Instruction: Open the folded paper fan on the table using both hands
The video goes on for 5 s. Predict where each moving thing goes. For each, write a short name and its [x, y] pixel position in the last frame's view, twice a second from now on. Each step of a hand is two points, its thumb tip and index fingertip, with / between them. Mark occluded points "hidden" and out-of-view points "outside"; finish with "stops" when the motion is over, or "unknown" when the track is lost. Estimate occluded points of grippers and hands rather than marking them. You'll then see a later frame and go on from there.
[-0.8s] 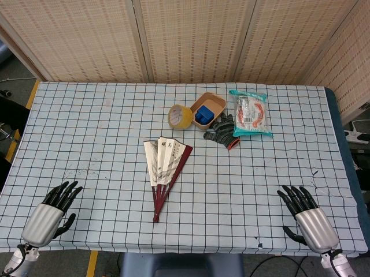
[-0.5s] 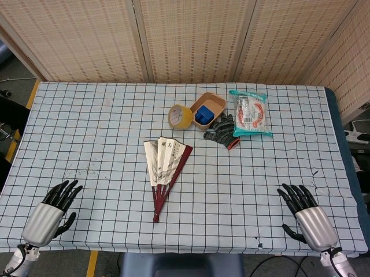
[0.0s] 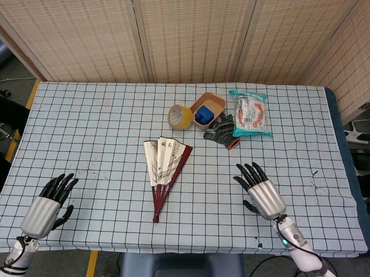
paper folding fan with dark red ribs: [165, 168] [165, 168] [165, 169] [163, 169] [157, 169] [147, 165] [132, 162] [129, 164] [133, 161] [136, 157] [135, 154]
left robot hand: [72, 206]/[78, 179] [71, 201]/[77, 175] [70, 200]/[76, 173] [68, 200]/[74, 173] [72, 201]/[78, 175] [92, 202]/[97, 176] [118, 190]/[115, 167] [120, 179]/[119, 162] [118, 177]/[116, 167] [114, 176]/[114, 167] [104, 170]/[106, 161]
right robot hand: [244, 201]/[234, 177] [208, 187]/[198, 166] [184, 180]/[174, 163] [173, 179]/[165, 164] [164, 174]/[161, 165] [156, 165]/[154, 159] [145, 161]/[143, 156] [141, 164]/[140, 158] [148, 159]/[147, 154] [156, 154]/[155, 149] [165, 151]/[164, 146]

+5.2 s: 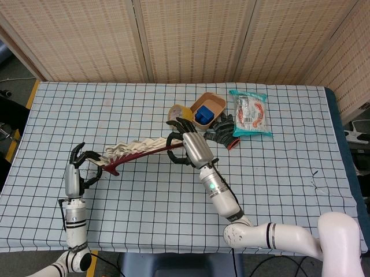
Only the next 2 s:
paper folding fan with dark red ribs: [134, 152] [141, 150] [165, 159] [177, 167] [196, 181]
left robot hand: [99, 166]/[101, 158] [87, 163]/[87, 156] [82, 164]/[81, 154] [84, 171]/[80, 153] [83, 180]/[71, 153]
right robot hand: [168, 151]/[168, 146] [179, 151]/[179, 146] [195, 163]/[193, 158] [215, 182]/[210, 175] [246, 207]/[232, 177]

